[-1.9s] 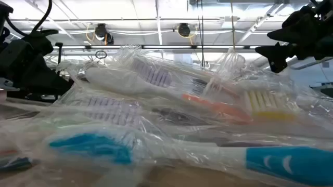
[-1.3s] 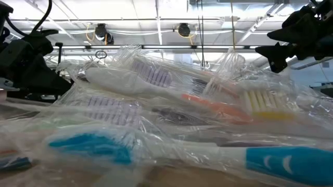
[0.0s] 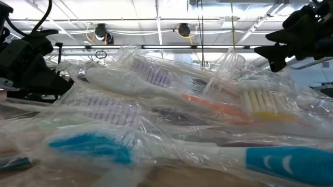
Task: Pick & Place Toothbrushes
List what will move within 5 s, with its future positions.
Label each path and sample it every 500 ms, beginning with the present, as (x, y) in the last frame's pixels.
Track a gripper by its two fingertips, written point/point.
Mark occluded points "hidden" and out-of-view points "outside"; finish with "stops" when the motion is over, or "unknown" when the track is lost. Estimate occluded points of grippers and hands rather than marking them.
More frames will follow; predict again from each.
orange and white wrapped toothbrush: (203, 83) (203, 83) (203, 83) (203, 83) (203, 83) (203, 83) (203, 83) (203, 83) (204, 84) (206, 90) (201, 54)
robot's left gripper: (75, 92)/(72, 86) (75, 92)/(72, 86) (76, 91)/(72, 87) (80, 79)/(78, 69) (84, 74)/(85, 66) (88, 70)/(90, 61) (90, 69)/(90, 59) (90, 70)/(88, 59) (89, 70)/(88, 60) stops
robot's right gripper: (266, 49)/(256, 60) (263, 47)/(254, 55) (262, 20)/(253, 33) (248, 11)/(241, 23) (215, 25)/(211, 35) (210, 37)/(202, 52) (212, 49)/(200, 68) (206, 54)/(193, 77) (206, 68)/(197, 81) (204, 81)/(204, 81) (194, 46)/(194, 46)

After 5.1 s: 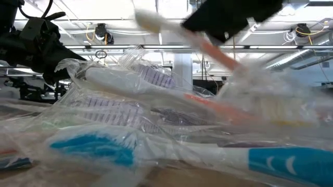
orange and white wrapped toothbrush: (200, 44) (169, 24) (150, 12) (145, 9) (145, 10) (146, 14) (142, 23) (138, 38) (130, 54) hidden hidden
robot's left gripper: (89, 72)/(88, 62) (92, 46)/(86, 29) (97, 21)/(89, 1) (135, 10)/outside (147, 7)/outside (147, 2)/(147, 1) (143, 13)/(143, 12) (145, 39)/(145, 39) (145, 61)/(145, 61) (159, 78)/(159, 78) (156, 86)/(156, 86)
robot's right gripper: (189, 27)/(189, 27) (154, 1)/(154, 1) outside outside outside outside outside outside/(171, 5) outside/(171, 0) outside/(172, 4) outside/(173, 5)

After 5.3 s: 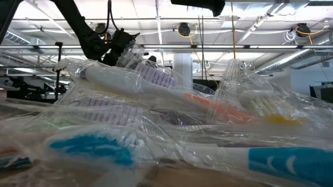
robot's left gripper: (156, 86)/(156, 86) (157, 93)/(157, 93) (156, 100)/(158, 99) (154, 103)/(158, 101) (154, 100)/(163, 95) (154, 97)/(161, 94) (152, 101)/(159, 97) (150, 95)/(157, 91) (137, 96)/(143, 94) (137, 98)/(140, 96) (130, 99)/(131, 97)
robot's right gripper: outside/(173, 3) outside outside outside outside outside/(172, 0) outside/(172, 1) outside/(172, 1) (181, 19)/(181, 28) (207, 59)/(201, 68) (235, 61)/(227, 68)

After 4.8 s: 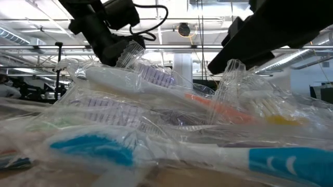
dark purple wrapped toothbrush: (216, 101) (216, 101) (216, 109) (208, 91) (205, 29) hidden hidden hidden hidden (206, 0) (196, 5)
robot's left gripper: (136, 96)/(138, 94) (118, 102)/(117, 100) (118, 96)/(116, 95) (120, 94)/(119, 92) (124, 92)/(123, 90) (144, 71)/(145, 64) (170, 18)/(172, 4) outside outside outside outside
robot's right gripper: (227, 61)/(219, 70) (239, 87)/(231, 92) (237, 115)/(234, 116) (226, 82)/(225, 82) (203, 28)/(203, 28) outside outside outside outside outside outside

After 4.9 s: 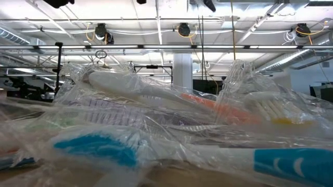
dark purple wrapped toothbrush: (204, 0) (166, 23) (132, 46) (125, 61) hidden hidden hidden hidden hidden hidden hidden
robot's left gripper: outside outside (137, 33)/(137, 33) (130, 54)/(130, 54) (130, 70)/(130, 70) (127, 80)/(127, 80) (128, 82)/(128, 82) (125, 83)/(128, 82) (124, 83)/(129, 82) (128, 84)/(133, 82) (132, 88)/(135, 84)

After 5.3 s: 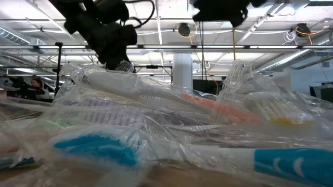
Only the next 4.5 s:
green and white wrapped toothbrush: hidden hidden hidden hidden hidden (160, 48) (150, 45) (141, 34) (136, 25) (132, 16)
robot's left gripper: (135, 81)/(135, 76) (129, 69)/(124, 62) (120, 63)/(114, 56) (120, 62)/(114, 55) (121, 62)/(114, 55) (126, 55)/(120, 47) (136, 41)/(131, 29) (142, 65)/(138, 54) (142, 63)/(141, 63) (138, 49)/(138, 49)
robot's right gripper: (200, 12)/(198, 23) (227, 90)/(220, 93) (234, 101)/(225, 104) (232, 114)/(223, 115) (228, 108)/(227, 108) (223, 41)/(223, 41) (208, 47)/(207, 47) (196, 36)/(196, 37) (196, 36)/(196, 37) (207, 10)/(204, 15)

